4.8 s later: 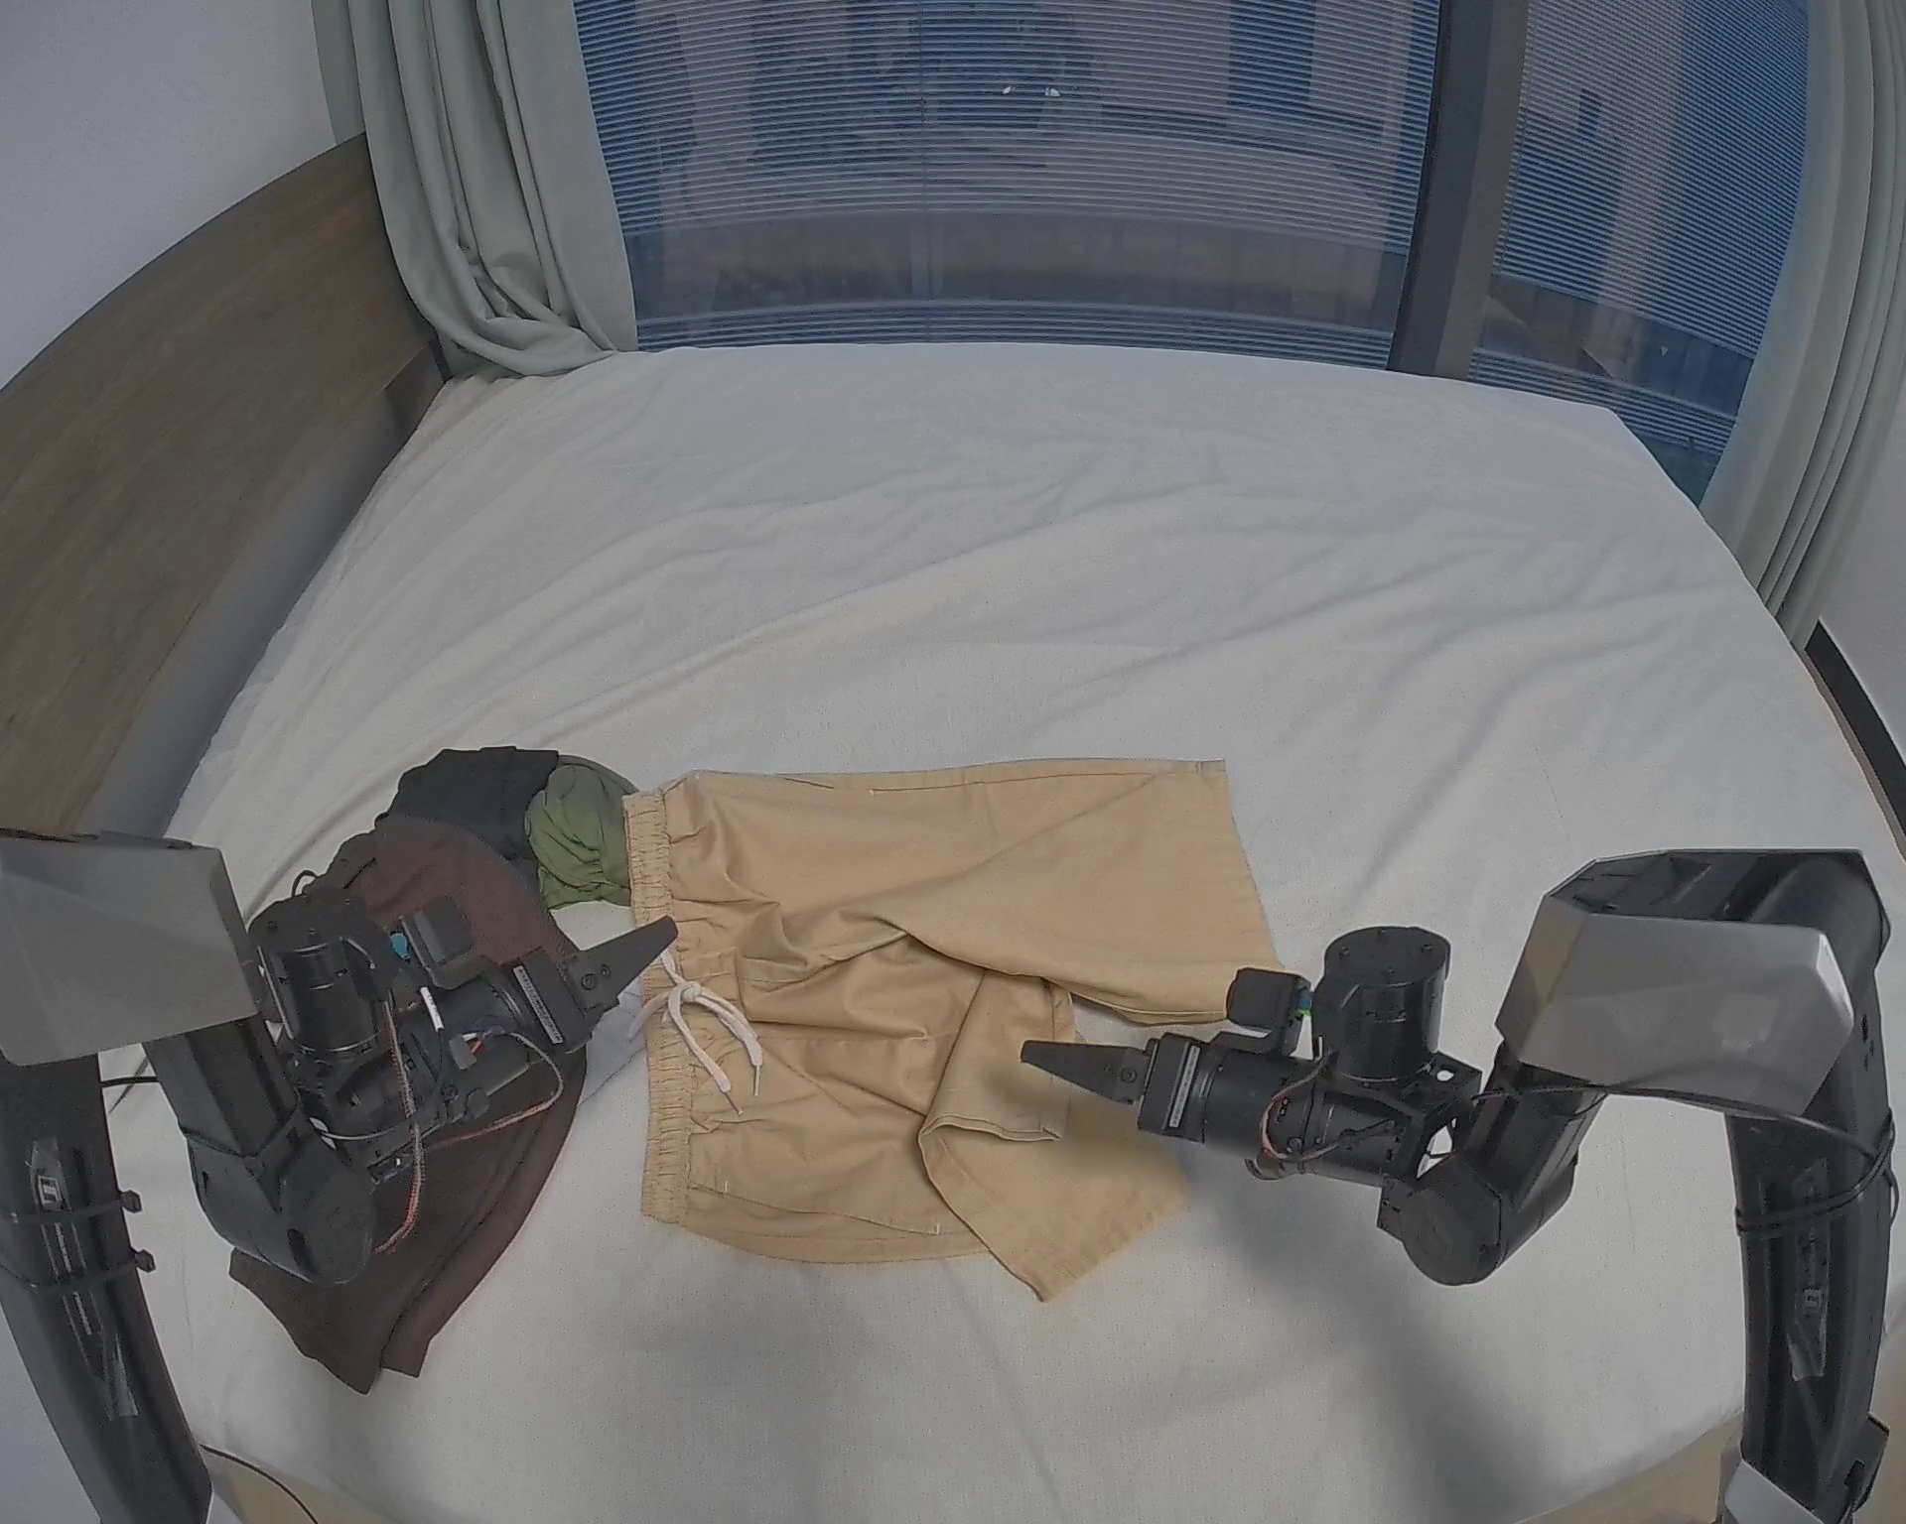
robot's left gripper: (585, 955)/(668, 926) (580, 952)/(663, 923) (576, 944)/(658, 914) (576, 943)/(658, 913) (578, 935)/(660, 906) (580, 923)/(662, 893) (588, 937)/(670, 908) (601, 1004)/(682, 978) (602, 1079)/(683, 1053) (619, 1156)/(704, 1134) (639, 1184)/(727, 1167)
robot's right gripper: (1029, 1048)/(1111, 1068) (986, 1102)/(1074, 1121) (1017, 1088)/(1029, 1092) (1133, 1049)/(1136, 1052) (1265, 988)/(1269, 991) (1290, 935)/(1294, 938) (1289, 887)/(1335, 915) (1299, 929)/(1383, 972) (1294, 964)/(1370, 1009) (1295, 990)/(1372, 1030) (1295, 981)/(1371, 1023)

